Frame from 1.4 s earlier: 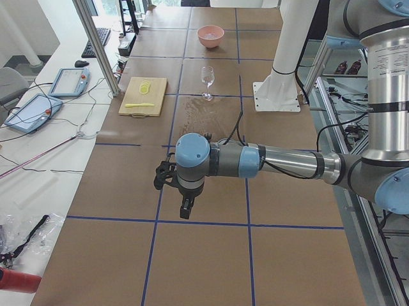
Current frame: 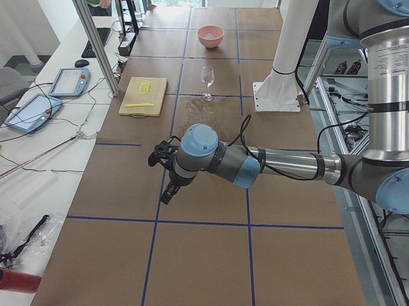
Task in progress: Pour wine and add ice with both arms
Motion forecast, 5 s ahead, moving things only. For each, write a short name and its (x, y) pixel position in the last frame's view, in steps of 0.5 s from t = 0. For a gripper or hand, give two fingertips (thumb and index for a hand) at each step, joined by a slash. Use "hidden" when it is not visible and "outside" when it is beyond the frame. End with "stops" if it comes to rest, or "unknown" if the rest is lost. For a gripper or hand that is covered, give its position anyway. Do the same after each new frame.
hand on the left: outside outside (19, 35)/(20, 41) (35, 41)/(37, 47) (57, 50)/(61, 54) (80, 59)/(85, 62) (83, 60)/(88, 63) stops
hand on the right: (100, 5)/(103, 8) (90, 10)/(93, 13) (79, 14)/(83, 17) (77, 18)/(81, 20) (78, 21)/(82, 21) (80, 25)/(84, 23) (81, 27)/(85, 26) (84, 30)/(89, 30) (97, 34)/(105, 33) stops
robot's left gripper: (165, 199)/(180, 180) (155, 182)/(173, 166) (157, 160)/(173, 146) (164, 138)/(177, 125) (178, 133)/(187, 119) (191, 134)/(197, 121) (199, 140)/(204, 127) (203, 144)/(208, 131) (203, 148)/(207, 136) (202, 148)/(205, 140) (202, 149)/(204, 140)

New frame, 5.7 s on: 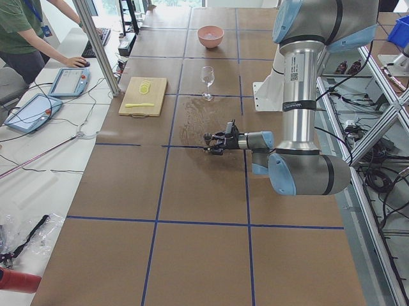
steel jigger: (207, 143) (207, 143) (207, 143) (207, 142) (207, 141) (207, 140) (208, 133) (210, 121) (208, 111) (206, 101) (197, 99)
hand on the left: (83, 60)/(88, 63) (83, 60)/(88, 63) (83, 60)/(88, 63) (79, 58)/(84, 62) (71, 55)/(74, 60) (62, 52)/(65, 58) (64, 51)/(68, 56) (75, 52)/(81, 55) (79, 55)/(84, 58) (81, 59)/(86, 62) (82, 59)/(86, 62)
hand on the right: (93, 33)/(100, 32) (89, 37)/(96, 36) (85, 41)/(91, 40) (79, 39)/(85, 38) (72, 30)/(77, 30) (65, 20)/(69, 21) (59, 17)/(63, 18) (55, 18)/(59, 18) (50, 25)/(54, 26) (45, 33)/(49, 34) (45, 34)/(49, 34)
robot's left gripper: (204, 148)/(207, 139) (205, 149)/(207, 141) (205, 147)/(207, 142) (206, 147)/(207, 142) (206, 146)/(207, 143) (205, 145)/(206, 142) (205, 138)/(206, 135) (207, 124)/(209, 122) (207, 112)/(209, 109) (204, 103)/(205, 101) (196, 101)/(197, 99)

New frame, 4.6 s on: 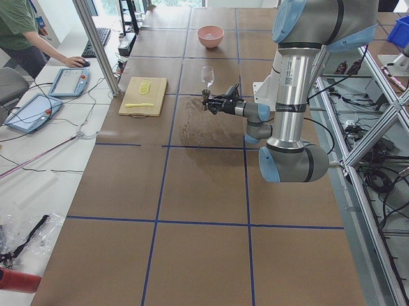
steel jigger: (205, 100) (196, 98) (190, 94) (188, 88) (191, 81) (196, 77) (200, 73) stops
hand on the left: (82, 59)/(86, 62) (82, 59)/(86, 62) (82, 59)/(86, 62) (82, 59)/(86, 62) (82, 59)/(86, 62) (87, 48)/(92, 51) (94, 32)/(100, 34) (80, 19)/(85, 16) outside outside outside
hand on the right: (44, 34)/(48, 35) (45, 34)/(49, 34) (45, 33)/(48, 33) (43, 34)/(47, 34) (43, 34)/(47, 34) (42, 34)/(46, 35) (40, 34)/(44, 35) outside (45, 14)/(49, 13) outside outside
robot's left gripper: (203, 103)/(204, 100) (194, 101)/(196, 99) (185, 97)/(187, 95) (185, 91)/(187, 89) (188, 84)/(189, 83) (196, 79)/(197, 78) (197, 75)/(199, 75) (197, 74)/(199, 75) stops

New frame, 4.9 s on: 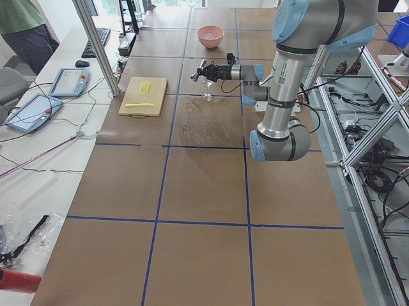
steel jigger: (199, 71) (200, 70) (201, 69) (201, 69) (203, 68) (204, 67) (205, 76) (206, 87) (207, 97) (208, 107) (207, 116)
hand on the left: outside outside outside (15, 51)/(17, 55) (17, 49)/(18, 55) (18, 47)/(18, 55) outside outside outside outside (8, 34)/(13, 39)
hand on the right: outside outside outside (56, 8)/(61, 8) outside outside outside (43, 22)/(48, 22) outside outside outside
robot's left gripper: (197, 71)/(198, 74) (199, 70)/(199, 73) (201, 70)/(201, 73) (201, 70)/(202, 73) (203, 64)/(203, 67) (202, 65)/(203, 67) (202, 74)/(203, 76) (204, 87)/(205, 88) (207, 96)/(209, 96) (207, 109)/(209, 107) (204, 118)/(206, 116)

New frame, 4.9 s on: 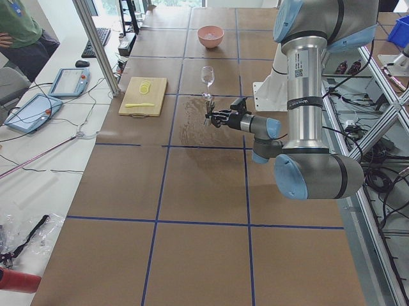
steel jigger: (209, 113) (203, 122) (196, 131) (191, 139) (192, 140) (192, 142) (194, 143) (197, 143) stops
hand on the left: (8, 34)/(13, 39) (9, 34)/(13, 39) (9, 34)/(14, 39) (9, 34)/(14, 39) (8, 34)/(13, 39) (8, 34)/(13, 39) (8, 33)/(13, 38) (8, 33)/(14, 37) (8, 32)/(14, 36) (21, 23)/(26, 28) outside
robot's left gripper: (206, 116)/(208, 114) (199, 122)/(201, 120) (194, 133)/(195, 130) (190, 143)/(192, 139) (188, 146)/(190, 142) (191, 146)/(192, 143) (196, 146)/(197, 143) stops

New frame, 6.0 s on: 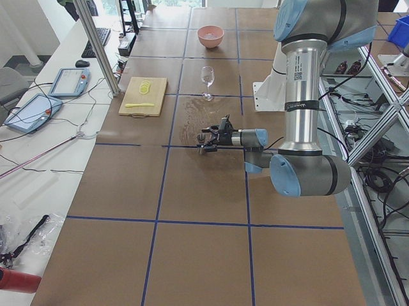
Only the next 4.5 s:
robot's left gripper: (197, 145)/(202, 132) (191, 137)/(197, 124) (165, 138)/(175, 127) (140, 149)/(151, 137) (138, 183)/(145, 164) (154, 218)/(162, 198) (192, 227)/(196, 204) (197, 216)/(201, 193) (193, 211)/(197, 188) (191, 210)/(196, 188)
robot's right gripper: outside outside outside outside outside (209, 6)/(207, 2) (209, 21)/(207, 15) (211, 31)/(210, 24) (212, 35)/(211, 29) (211, 37)/(210, 33)

